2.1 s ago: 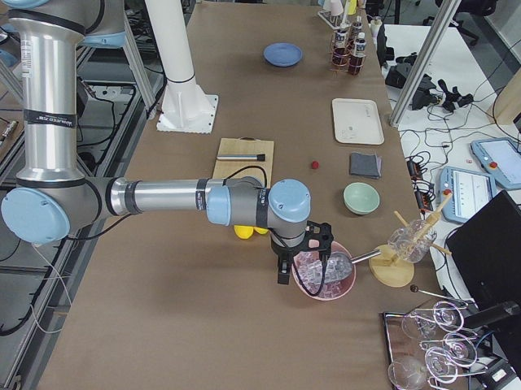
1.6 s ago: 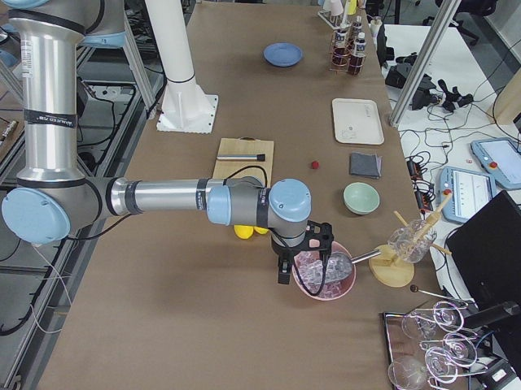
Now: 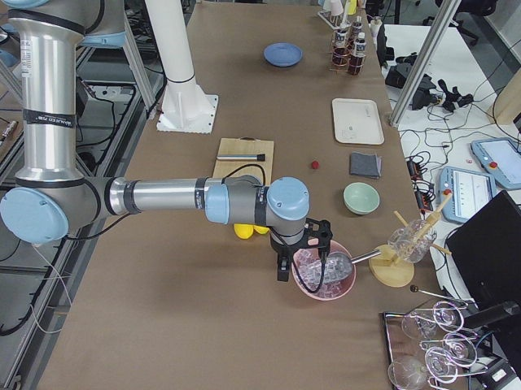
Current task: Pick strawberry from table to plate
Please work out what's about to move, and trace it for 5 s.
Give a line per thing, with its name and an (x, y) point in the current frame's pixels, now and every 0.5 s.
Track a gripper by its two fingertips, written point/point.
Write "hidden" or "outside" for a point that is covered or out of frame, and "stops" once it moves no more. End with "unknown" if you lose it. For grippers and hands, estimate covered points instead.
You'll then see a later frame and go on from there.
robot's left gripper: outside/(302, 0) outside/(302, 0) outside/(302, 0) outside/(301, 1) outside/(302, 6) (307, 6)/(301, 13) (304, 16)/(300, 21) (298, 32)/(294, 36) (294, 44)/(290, 48) (292, 46)/(289, 50) (291, 49)/(289, 51)
robot's right gripper: (286, 245)/(284, 275) (286, 245)/(283, 275) (286, 245)/(283, 275) (285, 246)/(283, 276) (286, 245)/(283, 275) (287, 243)/(285, 273) (288, 241)/(286, 270) (289, 239)/(287, 268) (296, 222)/(297, 251) (304, 207)/(306, 234) (304, 206)/(306, 232)

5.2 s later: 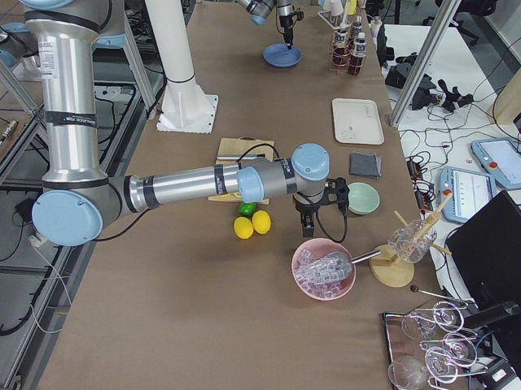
blue plate: (282, 55) (284, 55) (287, 54) (296, 55) (299, 64) (286, 85) (274, 106) (272, 112) (273, 114) stops
robot's left gripper: (290, 49)/(289, 51) (287, 52)/(286, 52) (286, 49)/(286, 49) (298, 50)/(298, 50) (299, 55)/(299, 55) (286, 80)/(286, 80) (270, 97)/(270, 98) (270, 103)/(270, 103) (271, 102)/(272, 104) (279, 87)/(282, 92) (290, 75)/(289, 81)
robot's right gripper: (304, 205)/(306, 232) (304, 204)/(306, 231) (307, 198)/(310, 225) (313, 174)/(318, 198) (317, 162)/(321, 183) (320, 158)/(321, 178) (317, 153)/(317, 172) stops

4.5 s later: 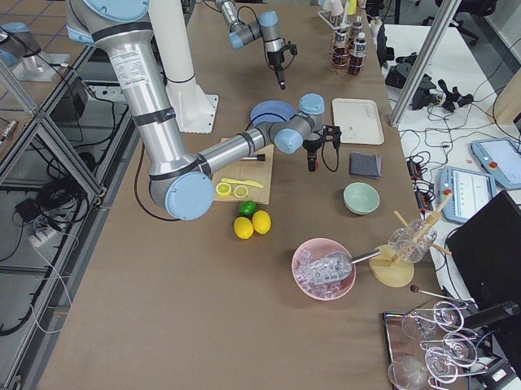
robot's left gripper: (280, 87)/(282, 92) (290, 75)/(290, 81) (297, 63)/(296, 70) (299, 61)/(298, 67) (299, 60)/(298, 67) (301, 58)/(300, 65) (302, 49)/(300, 55) (303, 37)/(300, 44) (304, 26)/(300, 33) stops
robot's right gripper: (312, 153)/(312, 171) (315, 155)/(315, 172) (314, 158)/(315, 175) (313, 156)/(314, 172) (315, 163)/(316, 169) (322, 152)/(322, 158) (311, 135)/(311, 141) (296, 119)/(296, 124) (282, 108)/(282, 113) (276, 111)/(276, 116) (276, 115)/(276, 120)

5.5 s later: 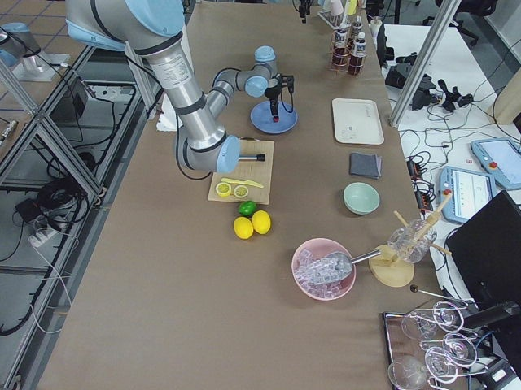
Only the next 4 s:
robot's left gripper: (307, 17)/(303, 25) (306, 9)/(302, 17) (303, 1)/(298, 10) (306, 0)/(303, 8) outside/(309, 4) stops
robot's right gripper: (277, 106)/(277, 118) (287, 98)/(286, 112) (308, 128)/(311, 144) (313, 175)/(318, 197) (302, 224)/(306, 252) (297, 248)/(298, 277) stops

